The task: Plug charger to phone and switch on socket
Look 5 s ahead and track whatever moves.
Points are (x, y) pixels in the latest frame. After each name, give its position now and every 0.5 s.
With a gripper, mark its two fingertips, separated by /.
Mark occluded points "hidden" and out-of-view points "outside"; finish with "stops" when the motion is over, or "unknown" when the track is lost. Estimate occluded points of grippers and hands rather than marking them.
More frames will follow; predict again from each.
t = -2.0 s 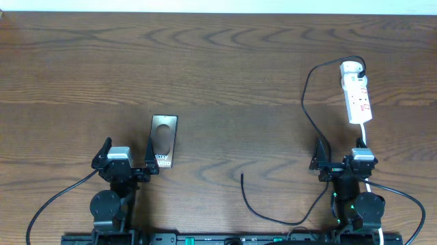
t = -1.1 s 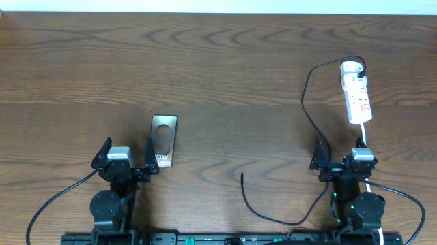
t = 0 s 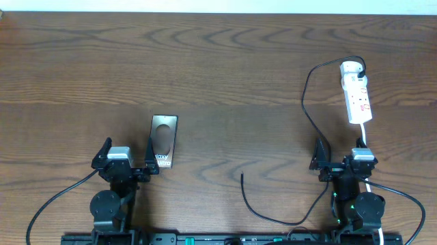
robot's left gripper: (113, 139)/(150, 140) (113, 139)/(150, 140) (113, 139)/(150, 140) (113, 139)/(150, 140) (113, 139)/(150, 140) (113, 139)/(150, 140) (113, 139)/(150, 140) (113, 139)/(150, 140) (113, 139)/(150, 140) (103, 119)/(145, 122) (117, 86)/(155, 86)

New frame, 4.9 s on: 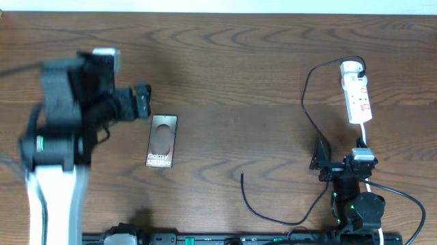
robot's left gripper: (112, 86)/(152, 87) (131, 100)/(164, 97) (141, 119)/(172, 117) (145, 129)/(176, 128) (146, 138)/(176, 137) (147, 136)/(177, 136) (148, 136)/(178, 137) (147, 137)/(177, 138) (150, 139)/(179, 141) stops

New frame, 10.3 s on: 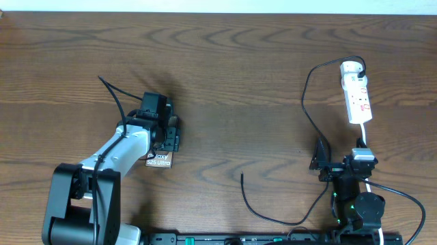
Galaxy smartphone: (162, 141) (162, 141) (162, 141) (162, 141) (163, 135) (166, 127) (177, 116) (183, 118) (193, 122) (192, 122) (180, 124)
robot's left gripper: (153, 140)/(175, 142) (153, 140)/(175, 142) (153, 140)/(175, 142) (153, 140)/(175, 142) (151, 139)/(174, 142) (156, 125)/(180, 126) (172, 118)/(188, 106) (186, 127)/(187, 102) (203, 134)/(198, 106) (204, 133)/(198, 106) (187, 134)/(184, 108)

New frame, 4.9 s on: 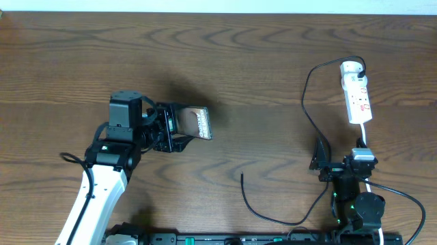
Galaxy smartphone: (185, 120) (159, 137) (149, 146) (149, 146) (149, 146) (149, 147) (149, 147) (152, 148) (159, 149) (164, 149) (170, 147)
robot's left gripper: (193, 133)/(189, 106) (161, 148)/(161, 123) (147, 157)/(149, 132) (147, 157)/(149, 132) (147, 158)/(148, 133) (147, 158)/(148, 133) (147, 158)/(149, 133) (151, 159)/(153, 134) (160, 160)/(159, 134) (166, 161)/(165, 135) (168, 159)/(166, 134)
robot's right gripper: (319, 139)/(356, 139) (319, 139)/(356, 139) (319, 139)/(356, 139) (317, 137)/(354, 135) (299, 118)/(333, 106) (255, 88)/(258, 87) (204, 121)/(209, 121) (193, 131)/(198, 127) (182, 146)/(188, 138) (178, 149)/(184, 141) (175, 150)/(182, 144)

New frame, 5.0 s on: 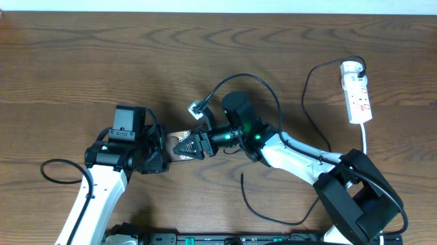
Galaxy smartphone: (170, 147) (173, 146) (173, 146) (175, 146) stops
robot's right gripper: (175, 150)/(182, 144) (173, 147)/(181, 144) (172, 146)/(180, 144) (168, 148)/(176, 145) (168, 148)/(176, 145) (167, 149)/(174, 147) stops

